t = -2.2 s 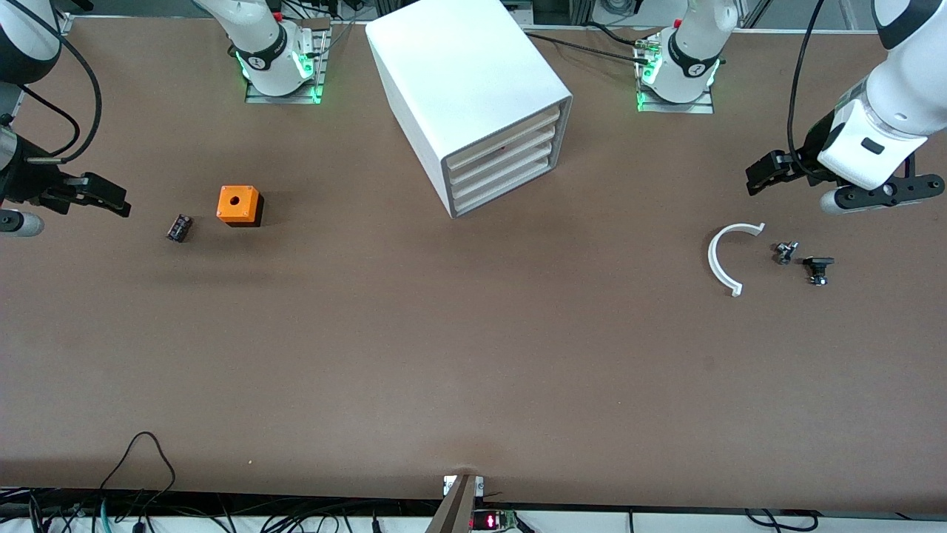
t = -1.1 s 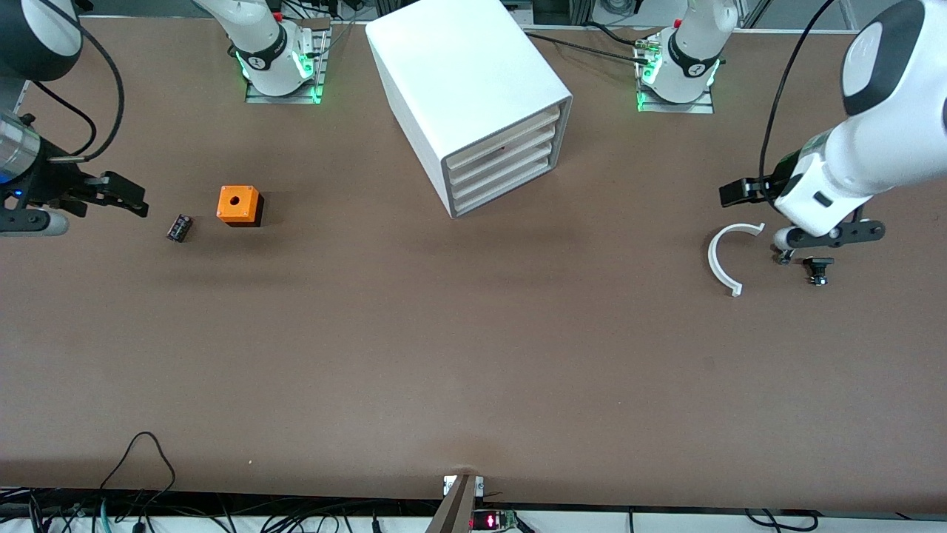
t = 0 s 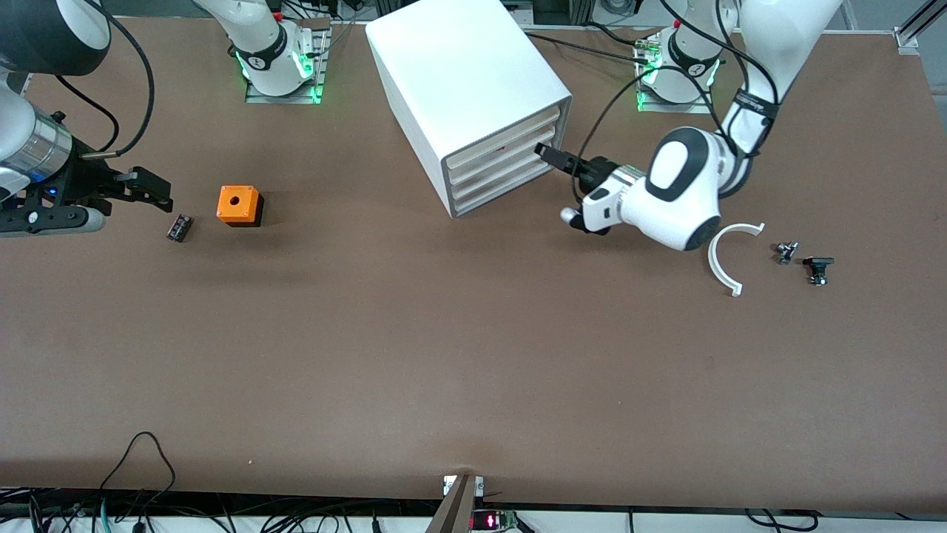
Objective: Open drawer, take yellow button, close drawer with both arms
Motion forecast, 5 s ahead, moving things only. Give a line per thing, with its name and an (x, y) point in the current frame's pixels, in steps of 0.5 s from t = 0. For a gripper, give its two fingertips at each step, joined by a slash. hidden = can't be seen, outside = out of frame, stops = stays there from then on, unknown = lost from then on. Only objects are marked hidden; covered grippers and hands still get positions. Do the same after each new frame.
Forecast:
white drawer: (479, 89) (479, 89) (479, 89) (479, 89) (479, 89) (488, 102) (516, 145) (522, 157) stops
robot's left gripper: (539, 149)/(565, 160) (519, 124)/(542, 134) (516, 123)/(539, 133) (519, 121)/(542, 133) (520, 122)/(528, 126) (525, 126)/(532, 129) (571, 178)/(577, 181) (618, 212)/(641, 222) (758, 203)/(807, 218) (776, 185)/(833, 184) (777, 187)/(834, 185)
robot's right gripper: (111, 210)/(168, 208) (114, 210)/(171, 207) (144, 215)/(200, 207) (202, 246)/(257, 231) (249, 248)/(301, 228) (251, 257)/(302, 238) (319, 252)/(366, 225) (440, 224)/(463, 185) (487, 213)/(492, 172) (510, 209)/(512, 169) (517, 201)/(516, 162)

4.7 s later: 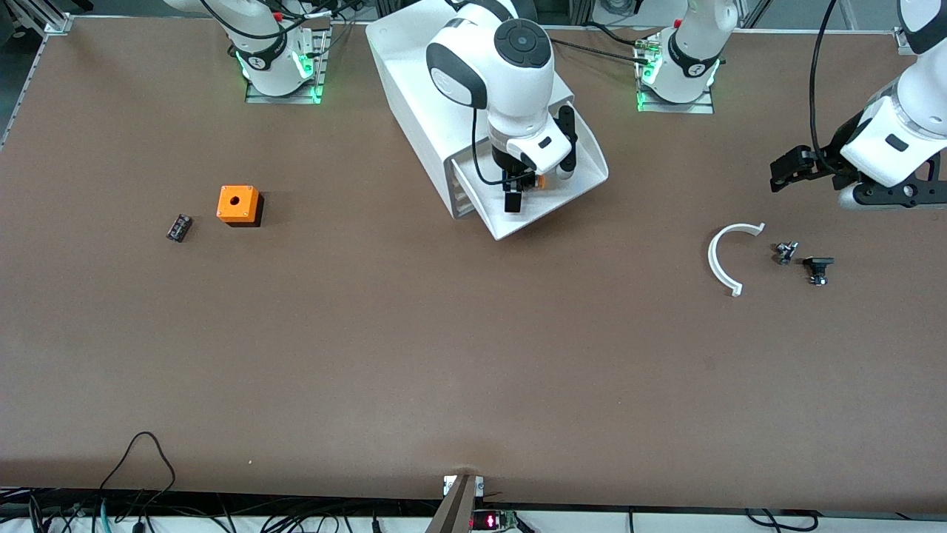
white drawer: (522, 157) (522, 157) (522, 157) (522, 157) (522, 157) (522, 157) (522, 157) (506, 134) (491, 113) (486, 103) (482, 93)
yellow button with black body: (522, 179) (525, 177) (527, 176) (525, 176) (476, 204) (355, 280) (281, 296) (237, 306) (227, 309) stops
robot's left gripper: (775, 186)/(832, 185) (777, 187)/(834, 185) (778, 187)/(835, 185) (777, 187)/(835, 185) (761, 197)/(815, 196) (709, 218)/(759, 212) (605, 246)/(647, 234) (542, 204)/(582, 193) (514, 166)/(553, 157) (506, 153)/(545, 146) (590, 223)/(629, 211)
robot's right gripper: (511, 209)/(512, 169) (516, 200)/(515, 161) (515, 199)/(514, 164) (513, 191)/(513, 177) (480, 196)/(485, 181) (329, 271)/(346, 262) (250, 294)/(267, 291) (227, 302)/(242, 299) (213, 302)/(227, 298) (215, 300)/(244, 295) (179, 294)/(225, 287)

